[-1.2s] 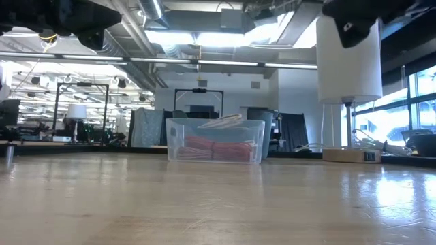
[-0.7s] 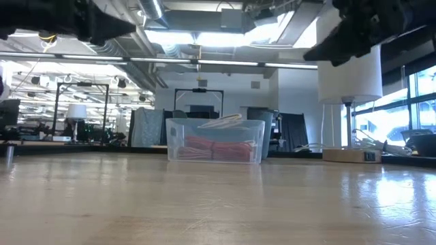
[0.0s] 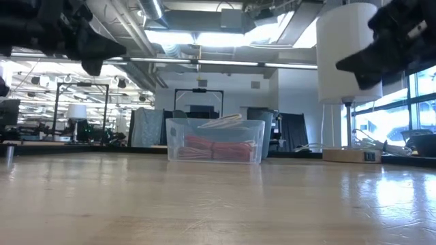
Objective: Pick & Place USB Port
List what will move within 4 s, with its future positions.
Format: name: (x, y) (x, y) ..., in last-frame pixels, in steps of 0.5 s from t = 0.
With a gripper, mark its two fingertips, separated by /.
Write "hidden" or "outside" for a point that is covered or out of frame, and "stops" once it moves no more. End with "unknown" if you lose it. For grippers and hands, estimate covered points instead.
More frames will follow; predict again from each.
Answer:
robot's left gripper: (125, 52)/(125, 51) (127, 74)/(127, 73) (125, 82)/(124, 81) (120, 91)/(120, 91) (118, 62)/(118, 62) stops
robot's right gripper: (337, 63)/(337, 63) (345, 72)/(345, 72) (350, 110)/(349, 111) (346, 81)/(345, 82) (339, 54)/(338, 55) (337, 60)/(337, 61) (337, 59)/(337, 61) (360, 45)/(357, 46) (359, 46)/(356, 47)

